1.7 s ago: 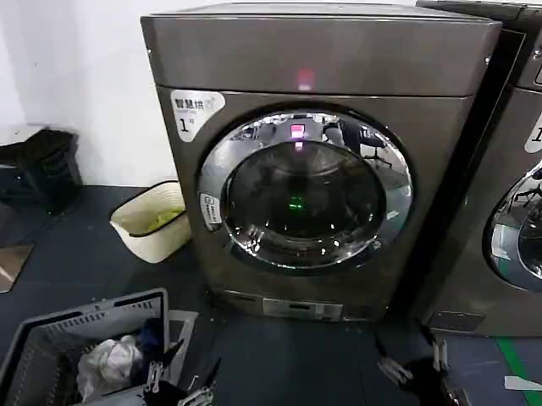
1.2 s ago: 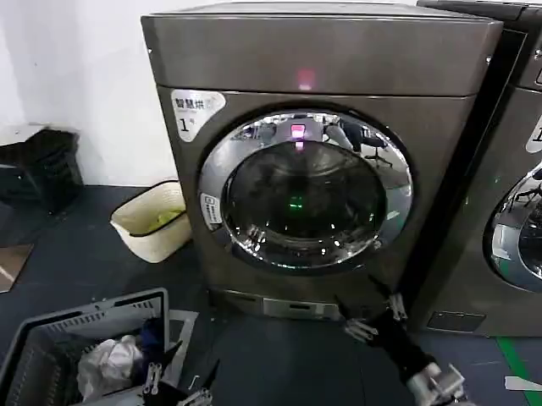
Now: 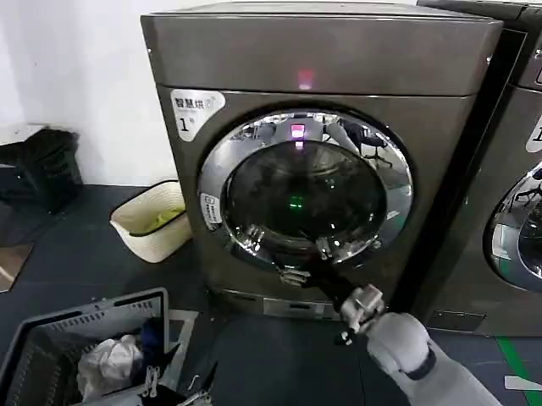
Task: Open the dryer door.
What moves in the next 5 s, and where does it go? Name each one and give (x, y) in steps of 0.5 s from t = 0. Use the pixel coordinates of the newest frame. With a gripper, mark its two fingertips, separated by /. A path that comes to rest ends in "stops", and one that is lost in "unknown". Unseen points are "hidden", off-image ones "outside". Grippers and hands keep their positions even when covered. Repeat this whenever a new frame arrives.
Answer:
round chrome-rimmed dryer door: (306, 190) (306, 190) (306, 190) (306, 190) (306, 190) (306, 190) (304, 192) (301, 200) (300, 212) (306, 229) (312, 243)
robot's left gripper: (182, 352)/(216, 368) (181, 352)/(215, 368) (180, 352)/(214, 367) (181, 352)/(214, 367) (181, 353)/(215, 368) (181, 353)/(215, 369) (180, 352)/(213, 367) (169, 344)/(202, 357) (128, 299)/(160, 307) (89, 265)/(123, 272) (130, 245)/(157, 259)
robot's right gripper: (262, 246)/(286, 222) (243, 240)/(267, 216) (230, 228)/(254, 206) (220, 224)/(243, 202) (210, 223)/(233, 201) (194, 222)/(216, 199) (185, 228)/(206, 204) (180, 255)/(197, 226) (188, 288)/(195, 250) (221, 339)/(214, 293) (271, 362)/(255, 313)

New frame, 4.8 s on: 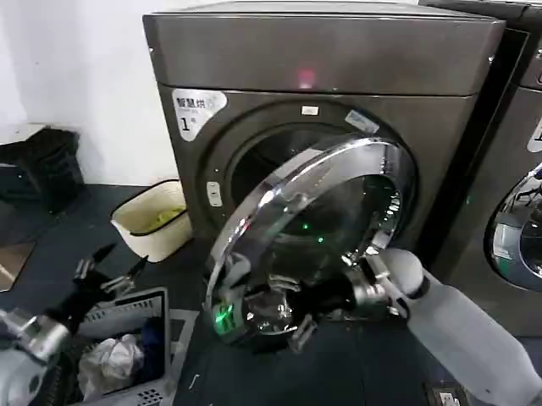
round chrome-rimmed dryer door: (310, 239) (315, 248) (315, 249) (327, 261) (461, 298) (508, 260) (510, 257) (510, 268) stops
robot's left gripper: (111, 253)/(141, 264) (167, 236)/(189, 255) (240, 243)/(259, 266) (293, 250)/(313, 274) (357, 255)/(378, 284) (416, 270)/(439, 303) (430, 278)/(455, 313) (346, 281)/(371, 307) (204, 291)/(229, 304) (116, 315)/(147, 317) (79, 342)/(114, 331)
robot's right gripper: (251, 354)/(237, 306) (306, 356)/(292, 307) (393, 349)/(392, 299) (528, 357)/outside outside outside stops

